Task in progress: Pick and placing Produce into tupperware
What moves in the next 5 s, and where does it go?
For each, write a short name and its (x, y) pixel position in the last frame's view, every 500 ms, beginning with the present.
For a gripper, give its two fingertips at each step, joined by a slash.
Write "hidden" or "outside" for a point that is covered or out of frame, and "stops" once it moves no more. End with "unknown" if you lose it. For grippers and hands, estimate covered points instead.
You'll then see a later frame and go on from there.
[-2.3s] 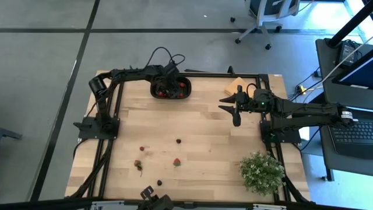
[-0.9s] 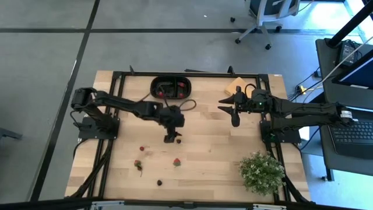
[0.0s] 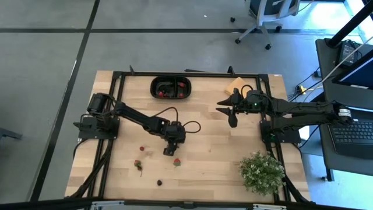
robot's left gripper: (181, 139)/(179, 146) (180, 139)/(179, 143) (181, 133)/(180, 136) (184, 99)/(185, 102) (181, 85)/(183, 87) (181, 91)/(183, 93) (181, 90)/(183, 93) (181, 84)/(184, 90) (180, 102)/(180, 110) (178, 135)/(173, 142) (181, 152)/(174, 157)

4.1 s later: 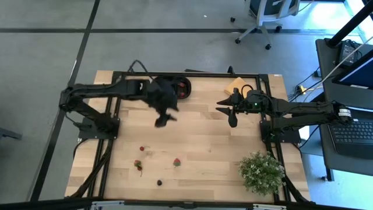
robot's left gripper: (178, 112)/(176, 120) (178, 140)/(173, 147) (181, 153)/(174, 158) (182, 159)/(175, 164) (182, 160)/(175, 165) (182, 161)/(175, 165) (182, 161)/(176, 165) (182, 160)/(177, 163) (185, 127)/(183, 132) (172, 91)/(174, 95) (165, 86)/(168, 89)

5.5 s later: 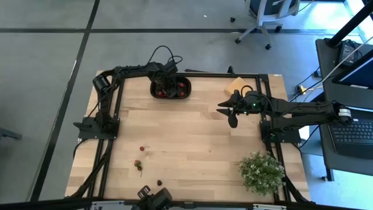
robot's left gripper: (166, 89)/(169, 92) (166, 89)/(170, 94) (164, 77)/(168, 83) (150, 98)/(153, 106) (150, 130)/(150, 137) (147, 138)/(147, 146) (147, 141)/(147, 148) (146, 142)/(146, 148) (146, 145)/(146, 145) (155, 145)/(155, 145) (181, 108)/(181, 108)

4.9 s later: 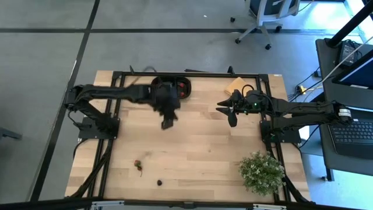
robot's left gripper: (178, 119)/(178, 119) (178, 71)/(178, 71) (175, 70)/(175, 70) (167, 80)/(167, 80) (165, 84)/(165, 84) (164, 86)/(164, 86) (164, 86)/(164, 86) (167, 79)/(170, 82) (175, 84)/(176, 90) (164, 118)/(164, 125) (150, 148)/(150, 155)

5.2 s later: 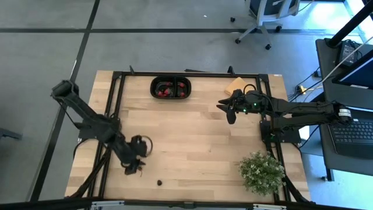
robot's left gripper: (146, 158)/(145, 164) (136, 173)/(135, 180) (142, 172)/(140, 178) (144, 163)/(141, 169) (142, 165)/(138, 171) (142, 166)/(141, 169) (143, 167)/(142, 170) (150, 162)/(150, 163) (162, 116)/(162, 117) (164, 87)/(164, 88) (166, 90)/(166, 91)

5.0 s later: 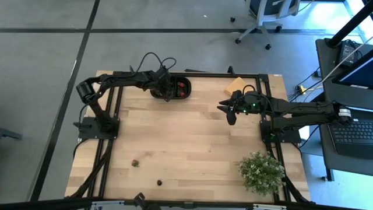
robot's left gripper: (166, 90)/(166, 91) (168, 87)/(170, 88) (167, 85)/(171, 89) (166, 117)/(165, 125) (163, 162)/(159, 172) (164, 174)/(159, 184) (163, 177)/(158, 187) (164, 177)/(160, 185) (163, 178)/(161, 183) (163, 171)/(162, 174) (181, 112)/(182, 115)

